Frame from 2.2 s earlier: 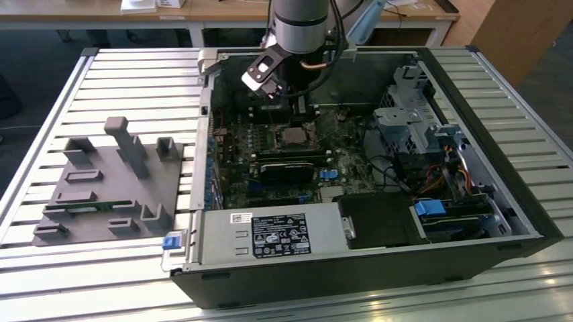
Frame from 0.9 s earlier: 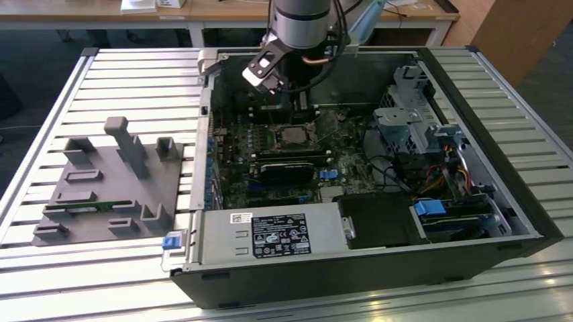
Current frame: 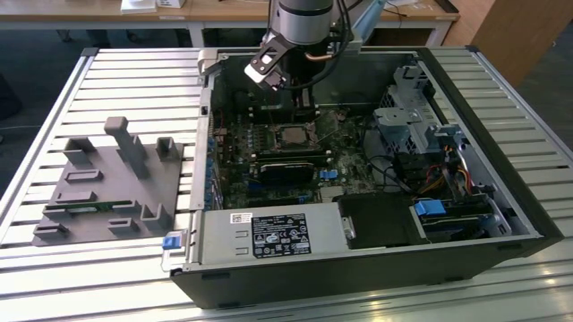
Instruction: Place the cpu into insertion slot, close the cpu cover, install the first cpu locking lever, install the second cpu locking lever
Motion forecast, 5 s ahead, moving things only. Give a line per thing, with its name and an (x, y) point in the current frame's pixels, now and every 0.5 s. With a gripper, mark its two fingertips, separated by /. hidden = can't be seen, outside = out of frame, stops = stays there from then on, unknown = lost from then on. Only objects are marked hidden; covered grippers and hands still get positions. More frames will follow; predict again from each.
gripper: (298, 127)/(298, 127) (299, 125)/(299, 125) (303, 125)/(303, 125) (306, 123)/(306, 122) (310, 121)/(310, 121) (317, 121)/(317, 121) (322, 121)/(322, 121) (325, 121)/(325, 121) (329, 121)/(329, 121) (331, 121)/(331, 121) (334, 121)/(334, 121)

